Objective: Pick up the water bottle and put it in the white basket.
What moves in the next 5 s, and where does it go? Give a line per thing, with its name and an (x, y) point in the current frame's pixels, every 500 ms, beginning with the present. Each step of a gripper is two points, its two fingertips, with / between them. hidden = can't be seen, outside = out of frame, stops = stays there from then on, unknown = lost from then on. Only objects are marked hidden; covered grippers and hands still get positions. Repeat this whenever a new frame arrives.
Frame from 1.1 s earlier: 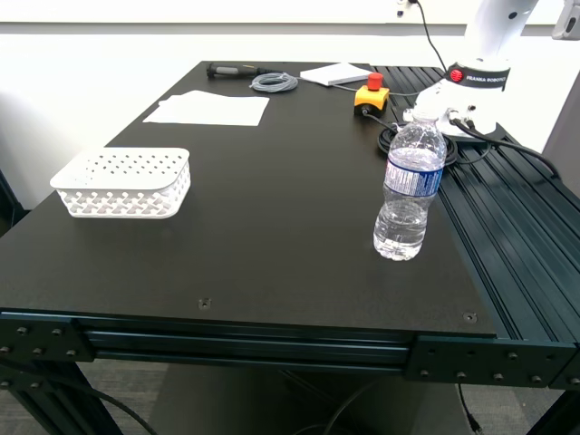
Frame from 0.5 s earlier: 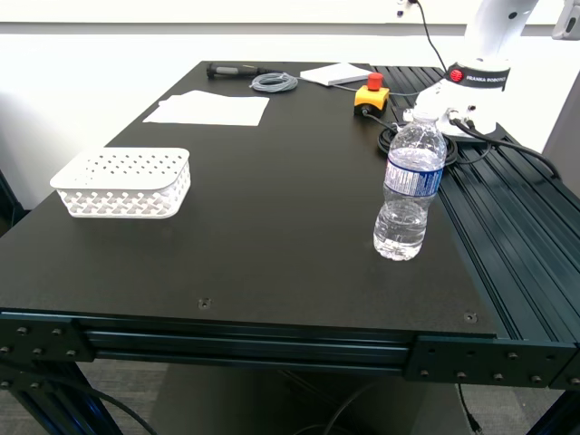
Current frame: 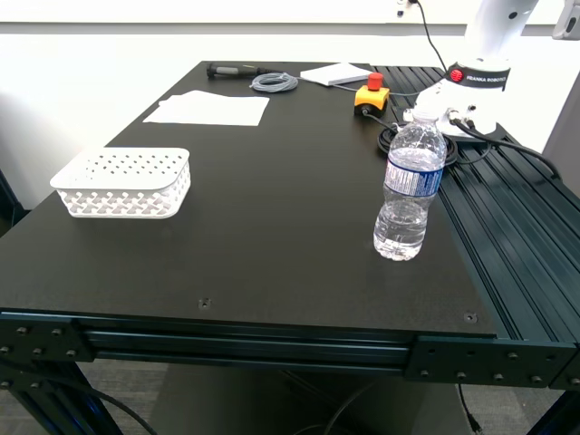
clear plastic water bottle: (411, 186) (411, 186) (411, 186) (411, 186) (411, 186) (422, 189) (436, 192) (408, 171) (271, 96) (153, 82) (125, 106)
black robot gripper: outside outside outside (408, 121)/(411, 114) (408, 124)/(409, 112) (421, 134)/(421, 118) (432, 150)/(434, 135) (401, 124)/(403, 117) (264, 49)/(266, 43) (140, 35)/(142, 30) (108, 64)/(110, 59)

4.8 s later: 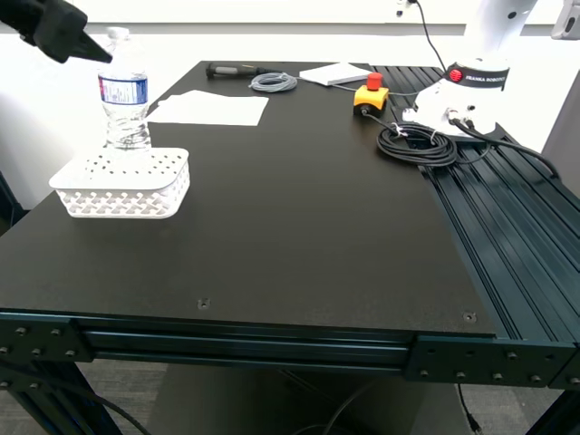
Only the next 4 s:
clear plastic water bottle: (125, 102) (124, 111) (119, 124) (115, 136) (110, 148) stops
black robot gripper: (110, 61)/(111, 56) (106, 69)/(109, 64) (103, 48)/(109, 44) (101, 27)/(109, 23) (98, 5)/(110, 3) stops

